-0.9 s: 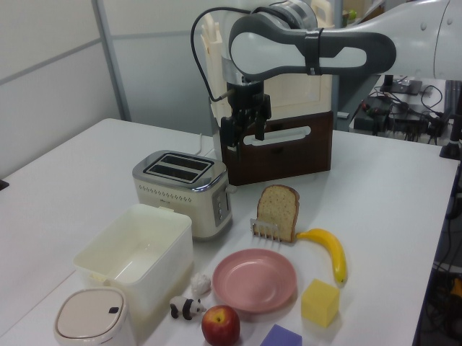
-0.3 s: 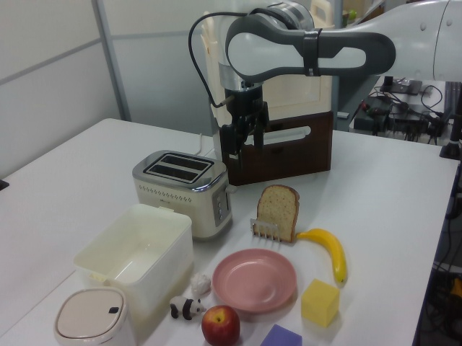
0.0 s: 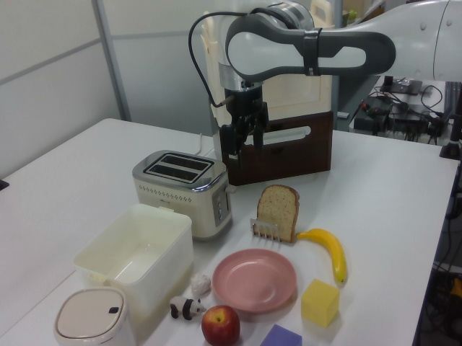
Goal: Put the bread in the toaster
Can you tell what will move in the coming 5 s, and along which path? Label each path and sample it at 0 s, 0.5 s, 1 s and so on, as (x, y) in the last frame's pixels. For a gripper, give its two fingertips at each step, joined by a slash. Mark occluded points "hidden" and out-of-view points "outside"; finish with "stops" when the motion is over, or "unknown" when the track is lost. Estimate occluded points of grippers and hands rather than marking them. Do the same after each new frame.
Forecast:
slice of bread: (277, 213) (277, 213) (277, 213) (277, 213) (278, 212) (279, 209) (274, 194) (261, 164) (240, 141) (209, 136) (185, 135)
metal toast rack: (271, 226) (271, 226) (271, 226) (271, 226) (271, 225) (272, 222) (271, 215) stops
gripper: (258, 149)/(238, 166) (265, 145)/(248, 162) (284, 148)/(271, 164) (290, 160)/(280, 177) (292, 177)/(284, 192) (288, 192)/(285, 198) (282, 182)/(280, 185) (272, 154)/(270, 156) (251, 128)/(249, 130) (219, 122)/(216, 124) (199, 128)/(196, 130)

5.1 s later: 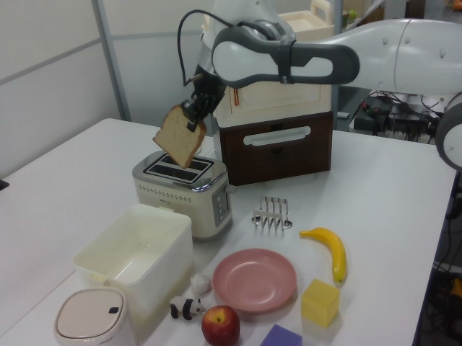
slice of bread: (180, 136) (171, 144) (173, 149) (176, 147) (182, 142) (179, 146) (179, 153) (182, 157) (178, 167) (169, 182) (169, 182)
gripper: (194, 127)/(191, 129) (185, 137)/(182, 138) (186, 141)/(183, 143) (191, 139)/(188, 141) (195, 134)/(192, 136) (191, 138)/(188, 140) (192, 144)/(189, 145) (194, 149)/(192, 151) (196, 153)/(186, 160) (200, 149)/(182, 161) (215, 148)/(194, 163)

